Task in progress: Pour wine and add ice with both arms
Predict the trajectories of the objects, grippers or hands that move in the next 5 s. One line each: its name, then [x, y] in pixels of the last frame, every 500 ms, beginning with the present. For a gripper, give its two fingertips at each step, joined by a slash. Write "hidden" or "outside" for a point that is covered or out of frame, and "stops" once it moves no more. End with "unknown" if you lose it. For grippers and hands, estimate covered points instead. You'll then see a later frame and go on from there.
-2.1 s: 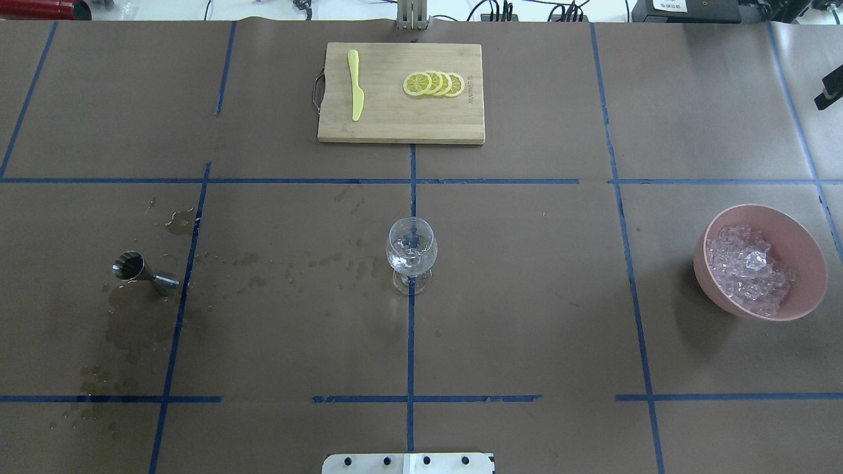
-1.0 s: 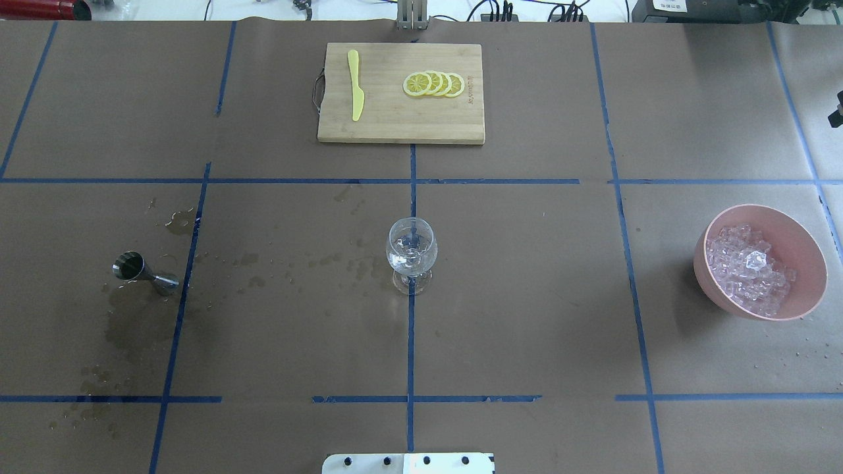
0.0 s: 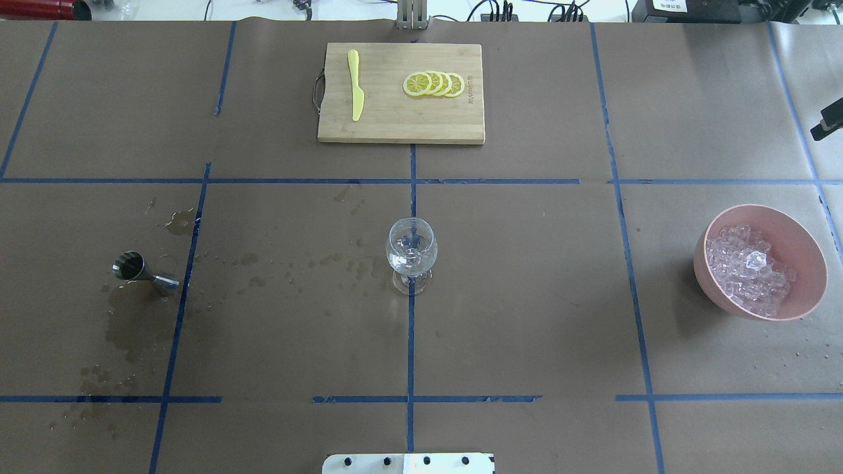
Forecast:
robot's left gripper: outside [19, 214]/[56, 232] [45, 257]/[81, 277] [85, 292]/[124, 310] [100, 310]/[144, 325] [111, 293]/[158, 303] [120, 286]/[166, 293] [121, 285]/[168, 291] [120, 276]/[164, 282] [125, 271]/[167, 276] [138, 268]/[169, 272]
robot's right gripper: [826, 128]/outside [815, 128]/outside [811, 123]/outside [809, 124]/outside [812, 130]/outside [815, 134]/outside [817, 137]/outside stops

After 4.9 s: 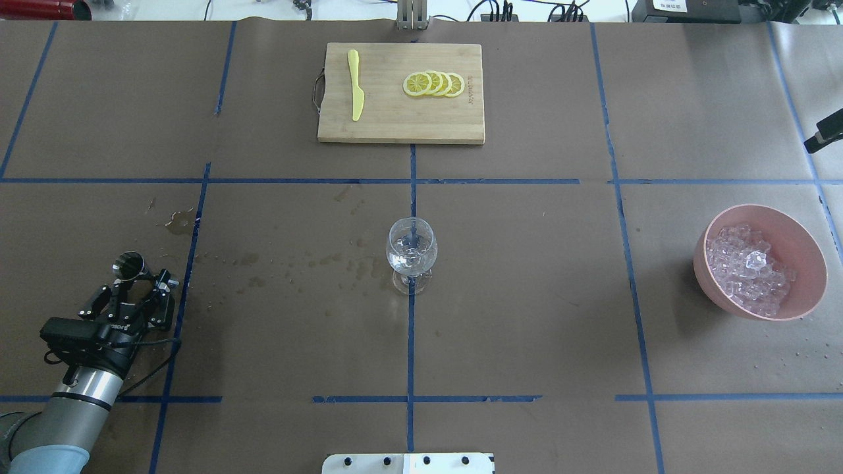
steel jigger: [144, 273] [144, 269] [154, 257] [239, 226] [298, 221] [343, 220] [360, 221] [368, 219] [370, 218] [368, 211] [366, 205]
robot's left gripper: [135, 269]/[169, 273] [152, 264]/[164, 266] [162, 251]/[173, 253] [247, 220]/[260, 222] [321, 211]/[335, 216] [344, 212]/[358, 218] [349, 211]/[362, 219] [355, 207]/[366, 216] [362, 199]/[370, 209] [362, 194]/[367, 205] [364, 186]/[364, 197]
robot's right gripper: [819, 141]/outside [819, 142]/outside [819, 140]/outside [817, 136]/outside [815, 132]/outside [814, 129]/outside stops

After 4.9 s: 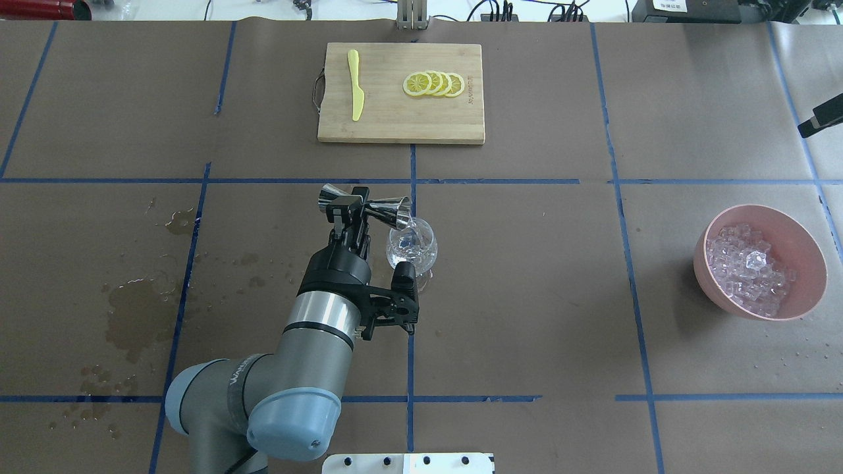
steel jigger: [366, 205] [363, 201] [359, 197] [291, 206] [209, 218] [146, 230] [99, 242] [105, 252] [109, 261] [112, 271] [113, 274]
robot's left gripper: [364, 187]/[365, 197] [366, 185]/[364, 195] [359, 179]/[361, 190] [294, 190]/[303, 199] [204, 207]/[217, 214] [121, 226]/[134, 232] [112, 246]/[123, 248] [121, 255]/[131, 257] [122, 257]/[132, 259] [124, 262]/[136, 264] [114, 263]/[147, 270]

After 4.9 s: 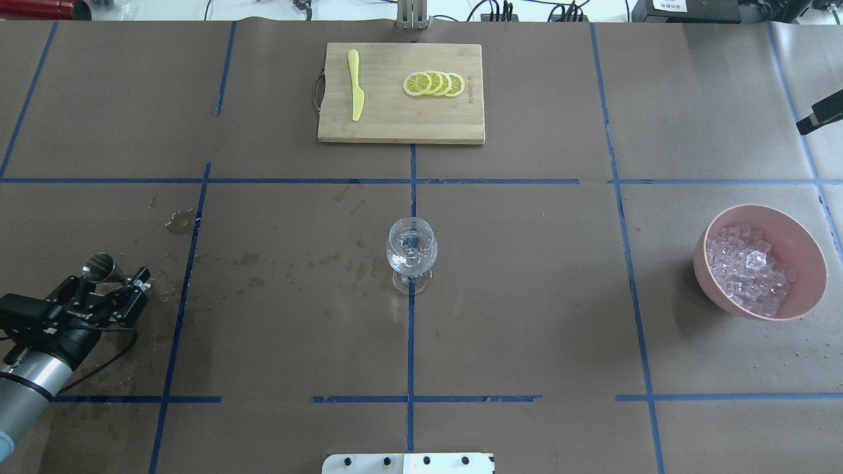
clear ice cube: [755, 259] [755, 259] [755, 259] [755, 259] [755, 259] [755, 259] [755, 259] [755, 259] [755, 259] [752, 233] [629, 177]
robot's left gripper: [116, 263]/[145, 269] [104, 265]/[150, 276] [98, 280]/[142, 297] [50, 313]/[91, 338] outside/[21, 352] outside outside outside outside outside outside
robot's right gripper: [811, 121]/outside [811, 121]/outside [807, 123]/outside [802, 131]/outside [787, 192]/[836, 197] [753, 232]/[804, 242] [744, 254]/[792, 263] [745, 260]/[786, 267] [756, 262]/[768, 264] [740, 214]/[751, 218] [620, 165]/[631, 173]

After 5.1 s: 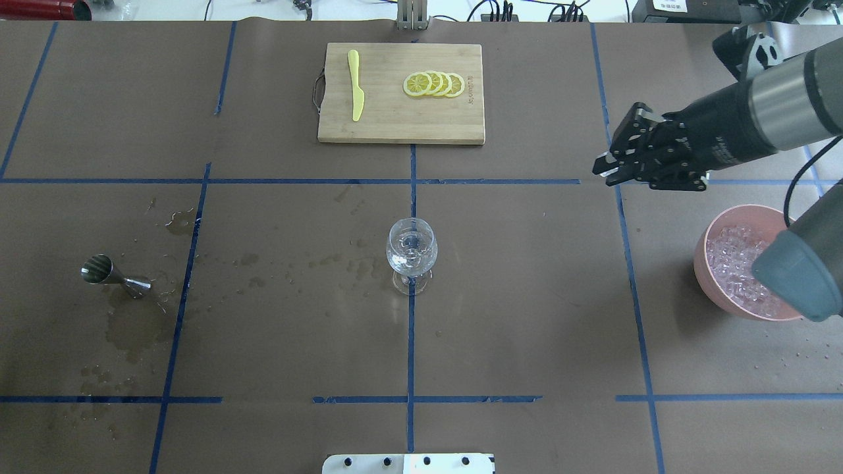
clear ice cube: [606, 167] [479, 202] [412, 240] [406, 245] [402, 244] [405, 243] stops
robot's right gripper: [595, 165]/[606, 174] [456, 201]/[468, 211] [408, 240]/[421, 249] [403, 245]/[415, 254] [399, 241]/[411, 249] [395, 234]/[416, 248] [400, 210]/[437, 237] [565, 146]/[615, 179] [788, 116]/[841, 130] outside outside

